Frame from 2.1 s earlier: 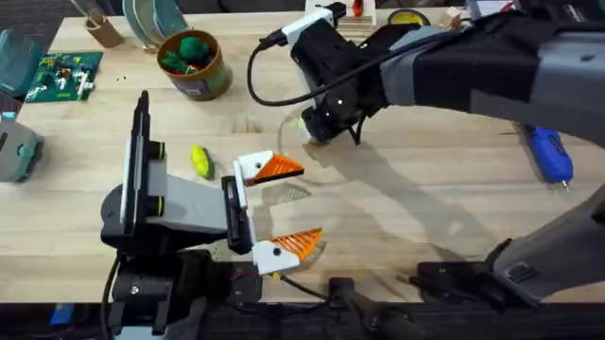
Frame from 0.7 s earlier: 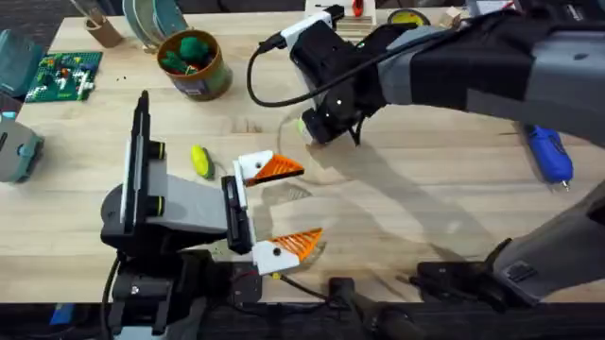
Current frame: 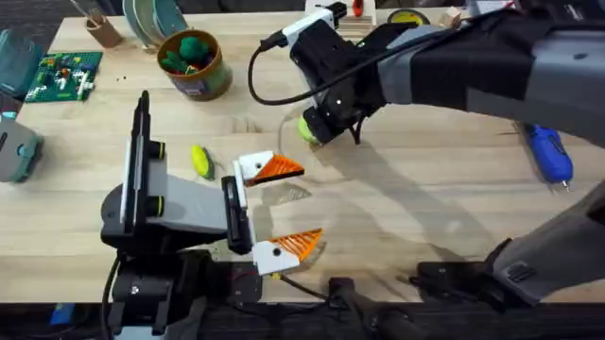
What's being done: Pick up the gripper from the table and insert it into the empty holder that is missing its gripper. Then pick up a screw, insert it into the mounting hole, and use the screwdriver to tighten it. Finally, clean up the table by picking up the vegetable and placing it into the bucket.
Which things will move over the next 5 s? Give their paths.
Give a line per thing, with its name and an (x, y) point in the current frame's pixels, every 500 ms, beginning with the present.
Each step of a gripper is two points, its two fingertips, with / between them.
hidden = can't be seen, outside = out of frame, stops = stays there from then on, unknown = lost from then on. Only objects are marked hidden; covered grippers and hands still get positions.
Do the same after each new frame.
right gripper: (313, 136)/(317, 139) (313, 133)/(317, 136) (322, 118)/(327, 121) (324, 111)/(328, 114) (292, 140)/(297, 143) (255, 168)/(260, 171) stops

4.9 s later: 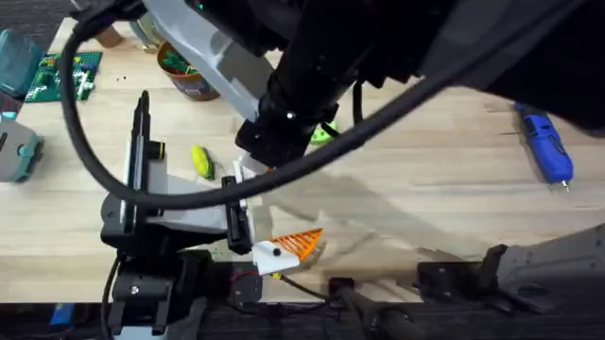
left gripper: (304, 171)/(322, 229) (304, 171)/(322, 229) (304, 171)/(322, 229) (304, 171)/(322, 229) (304, 171)/(322, 229) (306, 175)/(321, 224) (310, 192)/(315, 204) (312, 195)/(314, 198) stops
right gripper: (254, 166)/(259, 169) (255, 165)/(260, 167) (255, 164)/(260, 167) (254, 164)/(261, 167) (245, 160)/(266, 166) (249, 142)/(289, 147) (323, 85)/(385, 70) (423, 70)/(483, 60) (484, 92)/(542, 104) (520, 76)/(578, 94) (537, 76)/(591, 91)

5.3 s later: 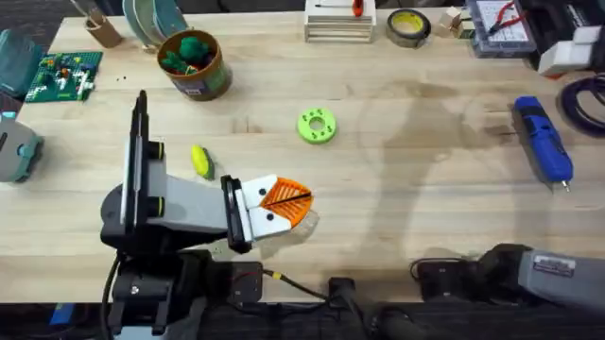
blue electric screwdriver: (544, 141) (544, 141) (544, 141) (544, 141) (541, 141) (538, 142) (553, 122) (582, 87) (596, 83) (508, 66) (405, 54)
right gripper: (547, 76)/(599, 89) (517, 110)/(569, 109) (509, 120)/(562, 116) (502, 129)/(555, 124) (505, 130)/(551, 127) (512, 129)/(546, 128) (536, 104)/(565, 106) (572, 62)/(598, 69) outside (491, 28)/(515, 17) (396, 25)/(418, 9)

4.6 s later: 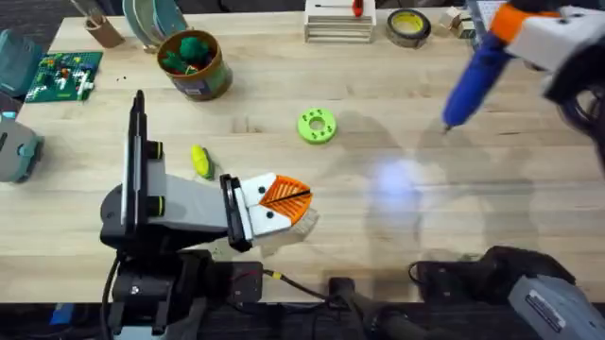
blue electric screwdriver: (488, 62) (384, 52) (313, 64) (262, 76) (241, 88) (235, 96) (234, 101) (234, 106) (235, 111) (262, 80) (338, 62)
right gripper: (491, 28)/(515, 17) (372, 24)/(393, 8) (292, 51)/(315, 34) (235, 76)/(259, 55) (215, 94)/(238, 70) (210, 102)/(233, 78) (209, 105)/(232, 82) (209, 108)/(231, 85) (210, 114)/(231, 90) (238, 77)/(261, 54) (318, 48)/(338, 33)

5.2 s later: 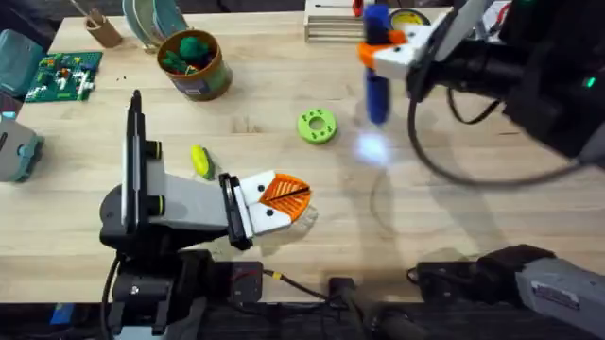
small black screw: (261, 188) (261, 188) (261, 188) (261, 188) (261, 188) (259, 183) (255, 170) (251, 158) (185, 124) hidden hidden
blue electric screwdriver: (377, 64) (393, 77) (409, 89) (412, 82) stops
left gripper: (310, 188)/(312, 192) (310, 188)/(312, 192) (310, 188)/(312, 192) (310, 188)/(312, 192) (310, 188)/(312, 192) (308, 183)/(313, 195) (303, 171)/(317, 204) (298, 159)/(320, 212) (237, 115)/(284, 132) (181, 83)/(243, 81) (168, 106)/(230, 92)
right gripper: (359, 47)/(376, 36) (371, 70)/(383, 56) (383, 94)/(390, 76) (384, 97)/(393, 69) (383, 86)/(403, 49) (389, 61)/(419, 31) (397, 51)/(433, 30) (405, 42)/(447, 28) (398, 40)/(445, 28) stops

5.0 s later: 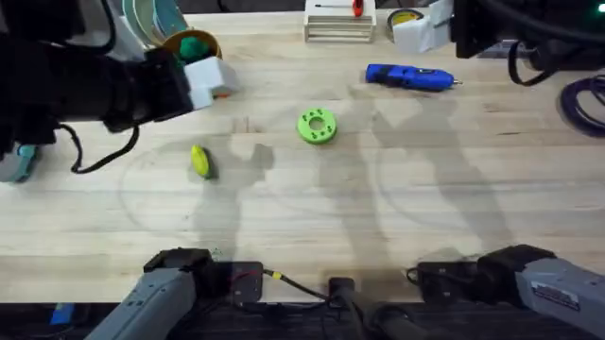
yellow and green toy corn: (201, 161) (201, 161) (201, 161) (201, 161) (201, 161) (201, 161) (200, 163) (200, 166) (191, 142) (182, 89) (175, 30)
left gripper: (168, 106)/(230, 92) (149, 142)/(202, 114) (150, 160)/(195, 128) (154, 169)/(191, 135) (169, 168)/(209, 147) (180, 164)/(220, 148) (188, 162)/(213, 153) (191, 159)/(212, 156) (182, 134)/(202, 133) (173, 80)/(192, 78) (165, 22)/(182, 17)

